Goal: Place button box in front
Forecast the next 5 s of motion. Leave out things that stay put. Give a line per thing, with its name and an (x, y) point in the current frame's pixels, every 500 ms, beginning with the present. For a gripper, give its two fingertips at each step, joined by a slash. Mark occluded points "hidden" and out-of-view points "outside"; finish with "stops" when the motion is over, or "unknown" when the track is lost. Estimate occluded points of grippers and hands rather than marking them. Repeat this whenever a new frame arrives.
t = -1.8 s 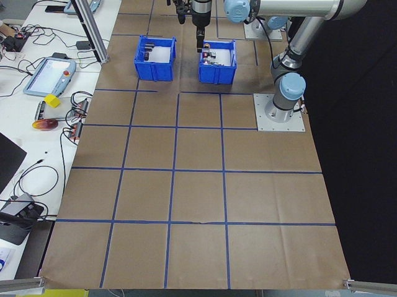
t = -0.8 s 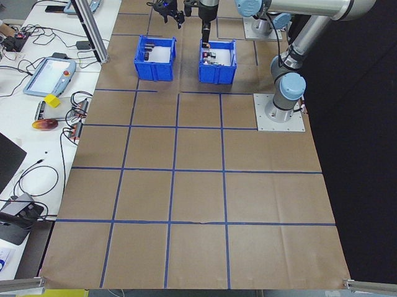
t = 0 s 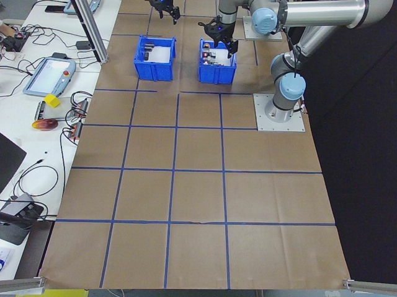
blue bin with dark cylinders: (155, 58) (155, 58) (155, 58) (155, 58) (155, 58) (155, 58) (155, 57) (151, 49) (148, 41) (148, 31) (153, 15)
left gripper: (161, 18)/(175, 24) (162, 17)/(175, 23) (163, 20)/(176, 25) (163, 30)/(177, 35) (163, 41)/(179, 45) (164, 47)/(180, 50) (165, 51)/(179, 53) (163, 41)/(174, 43) (161, 32)/(169, 34) (160, 25)/(166, 27) outside
right gripper: (215, 47)/(230, 58) (219, 49)/(236, 56) (223, 51)/(241, 55) (226, 51)/(245, 53) (229, 52)/(248, 51) (229, 51)/(247, 50) (227, 50)/(244, 48) (227, 53)/(244, 51) (226, 55)/(243, 53) (227, 56)/(242, 54) (230, 55)/(239, 54)

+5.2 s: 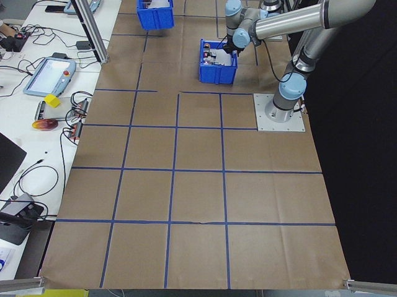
blue bin with push buttons: (218, 62) (202, 58) (185, 54) (168, 50) (159, 53) (153, 56) stops
blue bin with dark cylinders: (156, 9) (165, 8) (175, 6) (185, 4) (190, 3) (194, 4) (197, 9) (201, 15) (205, 21) (209, 26) (210, 31)
left gripper: outside outside outside outside outside outside outside outside (217, 9)/(222, 10) (222, 15)/(227, 16) (224, 20)/(229, 22)
right gripper: (231, 55)/(238, 54) (215, 51)/(221, 51) (200, 48)/(205, 48) (184, 44)/(189, 44) (174, 47)/(180, 47) (168, 48)/(175, 48) (172, 41)/(182, 44) (176, 34)/(189, 39) (183, 28)/(196, 34) (201, 23)/(204, 32) (205, 26)/(205, 35)

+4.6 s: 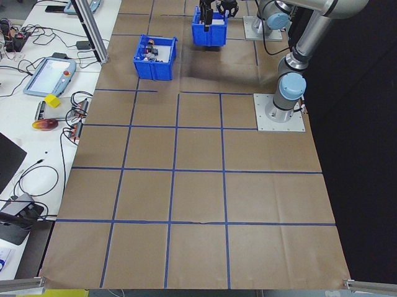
blue bin with dark cylinders: (210, 27) (210, 33) (211, 38) (211, 43) (210, 48) (208, 52) stops
left gripper: (223, 16)/(228, 17) (224, 22)/(229, 23) (224, 28)/(230, 29) (223, 33)/(230, 34) (219, 36)/(228, 38) (216, 39)/(227, 42) outside outside outside outside outside
right gripper: (206, 22)/(207, 32) (204, 27)/(204, 37) (203, 33)/(202, 42) (202, 37)/(201, 46) (202, 39)/(201, 49) (202, 42)/(201, 51) (204, 42)/(203, 52) (206, 42)/(205, 52) stops

